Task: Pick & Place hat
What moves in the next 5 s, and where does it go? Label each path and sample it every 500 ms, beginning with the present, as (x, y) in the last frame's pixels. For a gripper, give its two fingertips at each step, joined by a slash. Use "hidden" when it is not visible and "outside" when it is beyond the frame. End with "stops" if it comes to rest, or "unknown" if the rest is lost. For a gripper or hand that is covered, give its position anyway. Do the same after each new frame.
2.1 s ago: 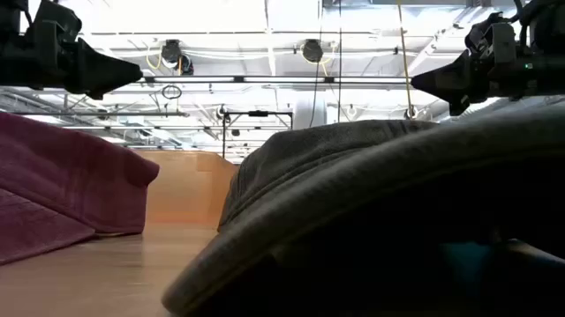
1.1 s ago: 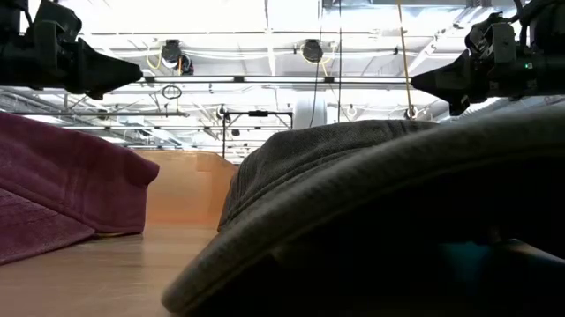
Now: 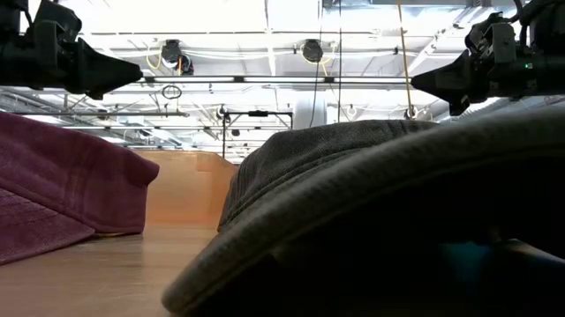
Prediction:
robot's left gripper: (144, 74)/(141, 69) (144, 74)/(141, 69) (144, 74)/(141, 69) (144, 74)/(141, 69) (143, 65)/(140, 57) (143, 61)/(138, 51) (186, 33)/(181, 23) (231, 34)/(227, 25) (255, 80)/(255, 76) (285, 123)/(288, 121) (280, 159)/(286, 159)
robot's right gripper: (413, 100)/(413, 100) (413, 100)/(413, 100) (413, 98)/(413, 98) (413, 98)/(413, 98) (416, 98)/(416, 98) (410, 97)/(410, 97) (406, 78)/(405, 80) (409, 65)/(406, 72) (409, 60)/(405, 67) (411, 58)/(406, 65) (412, 65)/(407, 71)

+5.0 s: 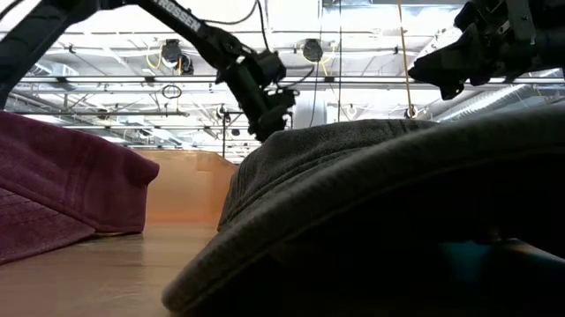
dark gray cap: hidden hidden hidden hidden hidden hidden hidden hidden (272, 161) (224, 130) (180, 133)
robot's left gripper: (281, 157)/(287, 157) (276, 175)/(281, 174) (275, 185)/(279, 186) (280, 178)/(281, 179) (285, 156)/(285, 156) (286, 168)/(287, 169) (282, 184)/(284, 185) (282, 185)/(282, 185) (272, 142)/(272, 142) (214, 76)/(214, 76) (170, 117)/(170, 117)

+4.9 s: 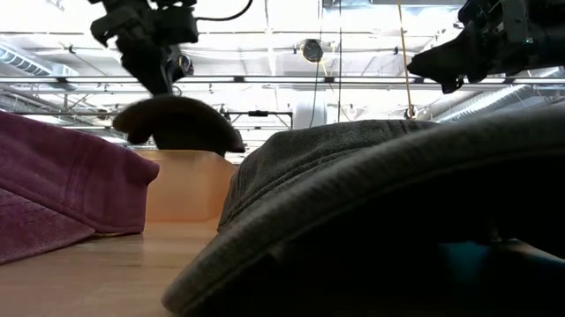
dark gray cap: (180, 129) (177, 149) (172, 128) (170, 155) (159, 173) (159, 173) (157, 176) (155, 179) (155, 179) (148, 185) (146, 186)
robot's left gripper: (171, 110)/(171, 110) (162, 130)/(162, 130) (162, 109)/(162, 109) (151, 135)/(151, 135) (145, 150)/(144, 150) (145, 150)/(143, 150) (150, 151)/(135, 149) (201, 113)/(200, 111) (245, 114)/(244, 113) (229, 160)/(229, 163) (220, 172)/(221, 174)
robot's right gripper: (410, 60)/(406, 66) (411, 66)/(407, 72) (411, 70)/(408, 77) (411, 71)/(408, 77) (411, 71)/(408, 77) (411, 71)/(408, 77) (411, 71)/(408, 78) (412, 73)/(408, 80) stops

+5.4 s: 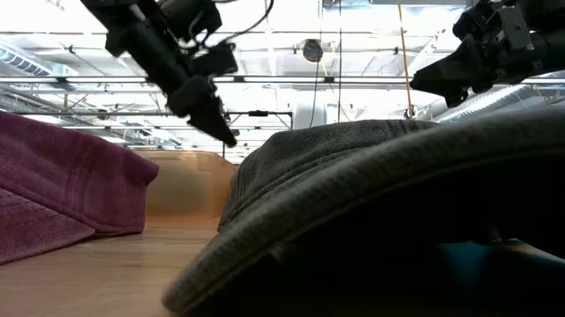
robot's left gripper: (238, 142)/(238, 143) (197, 118)/(197, 117) (167, 75)/(161, 66) outside (48, 54)/outside (40, 38)/outside outside outside outside outside outside
robot's right gripper: (412, 77)/(409, 83) (413, 80)/(410, 86) (412, 76)/(409, 83) (410, 77)/(407, 84) (402, 44)/(399, 51) (400, 63)/(396, 71) (397, 68)/(394, 74) (398, 63)/(394, 71) (402, 58)/(398, 67) (403, 64)/(399, 73) (404, 68)/(400, 77)

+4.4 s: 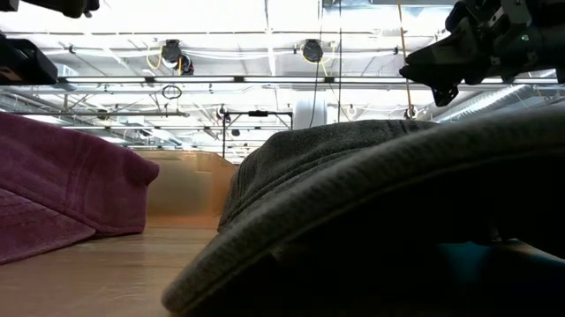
maroon cap: (60, 187) (55, 179) (106, 130) (195, 52) (249, 61) (289, 98) (309, 146) hidden hidden hidden hidden
robot's left gripper: outside outside outside outside (242, 50)/(242, 50) (278, 76)/(277, 76) (293, 146)/(293, 146) (287, 160)/(287, 161) (281, 137)/(281, 138) (282, 80)/(282, 76) (255, 68)/(254, 66)
robot's right gripper: (403, 61)/(398, 70) (404, 68)/(400, 77) (403, 65)/(399, 73) (411, 43)/(405, 52) (418, 35)/(411, 44) (418, 36)/(411, 45) (418, 53)/(412, 62) (407, 67)/(405, 71) (404, 76)/(403, 80) (407, 88)/(404, 94) (369, 92)/(368, 98)

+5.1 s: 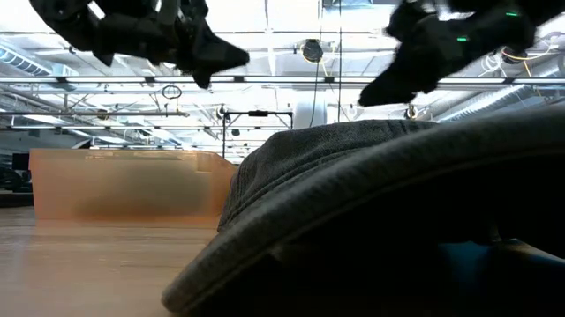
tan cap: hidden hidden hidden hidden hidden hidden hidden hidden hidden (324, 98) (366, 115)
robot's left gripper: (250, 57)/(250, 56) (233, 67)/(233, 67) (226, 61)/(225, 60) (228, 66)/(227, 64) (228, 67)/(227, 64) stops
robot's right gripper: (355, 99)/(354, 104) (305, 119)/(304, 124) (286, 152)/(287, 156) (285, 147)/(287, 152) (288, 153)/(290, 159) (288, 161)/(290, 165) (288, 151)/(290, 156) (294, 156)/(295, 161) (294, 171)/(294, 172) (298, 111)/(298, 111) (382, 77)/(382, 77)

